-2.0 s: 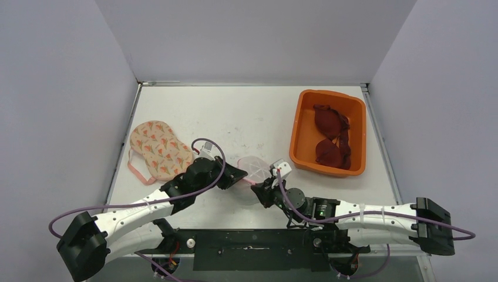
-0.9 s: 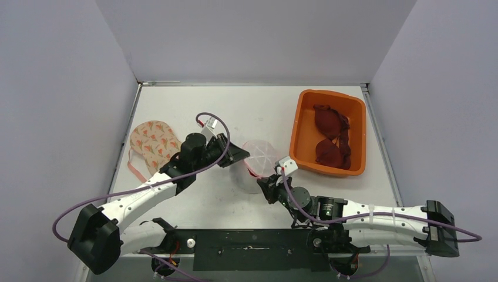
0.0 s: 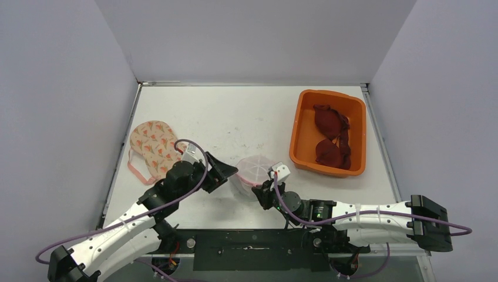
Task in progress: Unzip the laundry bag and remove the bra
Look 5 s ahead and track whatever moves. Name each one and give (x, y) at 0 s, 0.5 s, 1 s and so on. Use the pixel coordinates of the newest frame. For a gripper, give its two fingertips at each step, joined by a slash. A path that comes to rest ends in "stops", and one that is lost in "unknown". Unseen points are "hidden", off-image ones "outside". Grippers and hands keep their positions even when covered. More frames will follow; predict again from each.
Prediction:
robot's left gripper: (227, 178)/(237, 169) (241, 183)/(250, 173) (245, 176)/(248, 172) (246, 172)/(247, 171) (242, 168)/(243, 167) (252, 158)/(252, 157) (239, 172)/(246, 169) (229, 195)/(241, 187) (231, 198)/(243, 186) (238, 189)/(243, 183) (238, 180)/(238, 179)
robot's right gripper: (253, 188)/(254, 187) (252, 189)/(253, 188) (251, 190)/(253, 189) (257, 187)/(259, 186) (264, 185)/(266, 184) (255, 184)/(257, 183) (251, 193)/(252, 192) (249, 193)/(251, 192) (248, 193)/(250, 192) (247, 195)/(249, 194) (256, 190)/(257, 189)

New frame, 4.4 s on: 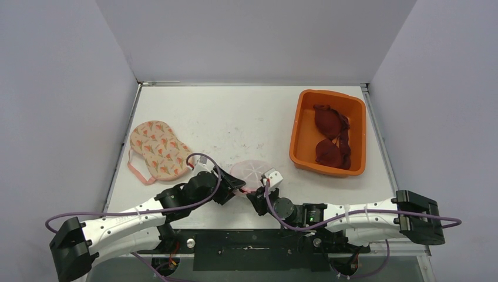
bright red bra: (249, 182) (250, 178) (251, 174) (254, 173) (249, 182) (248, 186) (250, 187) (252, 187) (253, 185) (254, 182) (250, 185)
robot's left gripper: (238, 190)/(244, 182) (238, 181)/(238, 180) (239, 173)/(239, 173) (251, 155)/(254, 154) (237, 172)/(248, 169) (220, 185)/(232, 177) (238, 187)/(252, 174) (247, 179)/(251, 176) (248, 174)/(248, 174) (242, 169)/(243, 169) (235, 170)/(248, 166)
robot's right gripper: (247, 194)/(249, 193) (254, 191)/(255, 190) (262, 184)/(264, 182) (254, 181)/(256, 180) (251, 190)/(253, 188) (251, 189)/(252, 188) (250, 190)/(252, 189) (251, 193)/(253, 192) (260, 189)/(262, 188) (263, 190)/(265, 188) (254, 190)/(256, 189)

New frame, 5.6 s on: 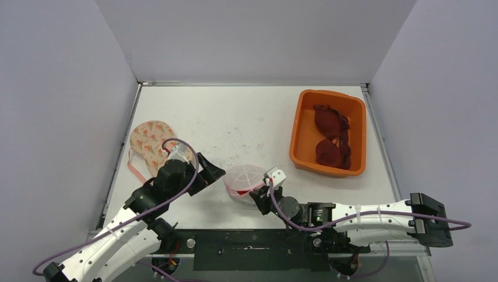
white mesh laundry bag with pink zipper: (246, 184) (247, 183) (249, 184) (250, 185) (250, 185) (250, 185) (248, 183) (248, 180) (244, 169) stops
bright red bra: (246, 187) (247, 187) (248, 187) (249, 187) (248, 188) (248, 188) (248, 187) (248, 185) (246, 176) stops
robot's left gripper: (208, 182)/(224, 172) (232, 195)/(247, 183) (243, 185)/(245, 183) (244, 181)/(244, 180) (239, 178)/(240, 177) (238, 177)/(239, 177) (238, 178)/(238, 177) (238, 174)/(239, 173) (239, 156)/(239, 156) (236, 162)/(236, 162) (236, 172)/(237, 172)
robot's right gripper: (250, 192)/(252, 191) (247, 197)/(248, 195) (247, 196)/(249, 195) (251, 194)/(253, 193) (258, 191)/(260, 190) (262, 188)/(264, 188) (259, 190)/(272, 185) (257, 182)/(275, 181) (257, 175)/(274, 177) (257, 167)/(269, 175) (255, 170)/(267, 177)

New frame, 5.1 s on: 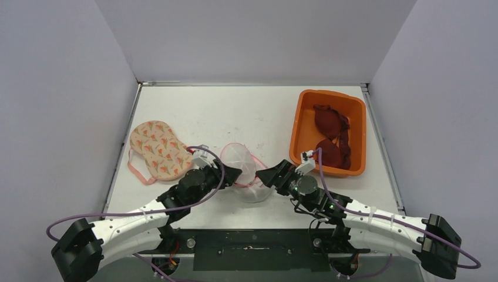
white mesh laundry bag with pink zipper: (246, 173) (245, 178) (245, 178) (245, 180) (245, 183) (243, 184) (239, 186) (238, 187) (237, 189) (214, 178) (219, 175)
bright red bra: (247, 178) (246, 176) (245, 175) (245, 178) (246, 181) (245, 183) (244, 186) (243, 187) hidden (213, 185) (221, 187)
robot's left gripper: (233, 171)/(240, 169) (216, 162)/(238, 162) (226, 167)/(242, 167) (237, 183)/(244, 184) (237, 185)/(245, 184) (218, 174)/(232, 171) (209, 178)/(223, 173) (208, 179)/(222, 175) (205, 180)/(219, 175) (182, 169)/(194, 163) (182, 176)/(194, 169)
robot's right gripper: (257, 173)/(270, 179) (263, 182)/(278, 185) (258, 188)/(274, 189) (258, 174)/(272, 176) (248, 161)/(267, 159) (243, 170)/(264, 164) (242, 182)/(260, 174) (240, 185)/(256, 177) (247, 182)/(249, 180) (222, 163)/(224, 161) (250, 169)/(251, 169)

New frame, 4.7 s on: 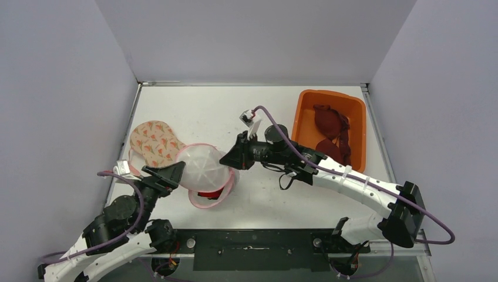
white mesh laundry bag with pink zipper: (208, 175) (228, 175) (245, 175) (246, 175) (247, 175) (223, 184) (244, 188) (255, 191) stops
bright red bra: (211, 187) (228, 187) (243, 186) (242, 185) (241, 184) hidden (240, 177) (239, 180) (236, 185) (234, 189) (234, 189)
robot's left gripper: (173, 168)/(183, 161) (198, 186)/(213, 181) (219, 187)/(234, 185) (224, 187)/(229, 186) (226, 185)/(227, 185) (225, 167)/(226, 167) (235, 154)/(236, 154) (226, 182)/(227, 182) (223, 181)/(224, 181) (221, 185)/(222, 185) (220, 186)/(221, 185)
robot's right gripper: (221, 160)/(223, 159) (257, 171)/(258, 171) (259, 168)/(260, 169) (262, 170)/(263, 170) (265, 169)/(266, 169) (270, 168)/(277, 166) (276, 165)/(288, 162) (263, 184)/(276, 178) (253, 200)/(269, 195) (250, 188)/(263, 185) (256, 186)/(258, 185)

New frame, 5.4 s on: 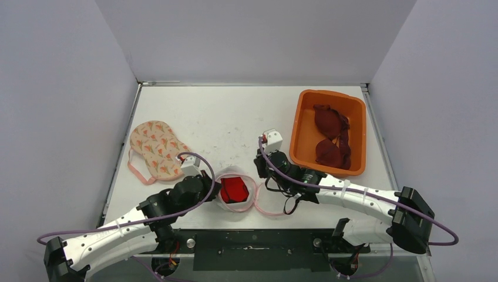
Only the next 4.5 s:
robot's left gripper: (220, 184)/(221, 184) (219, 183)/(220, 183) (218, 185)/(219, 185) (217, 184)/(217, 184) (219, 163)/(220, 163) (219, 183)/(220, 183) (217, 185)/(218, 184) (213, 185)/(214, 185) (210, 189)/(219, 187) (212, 192)/(226, 189)
robot's right gripper: (255, 160)/(257, 160) (252, 179)/(265, 172) (248, 180)/(257, 175) (252, 171)/(254, 170) (248, 151)/(250, 149) (265, 175)/(268, 174) (249, 181)/(258, 174) (227, 194)/(233, 188) (228, 200)/(238, 191) (228, 197)/(241, 186)

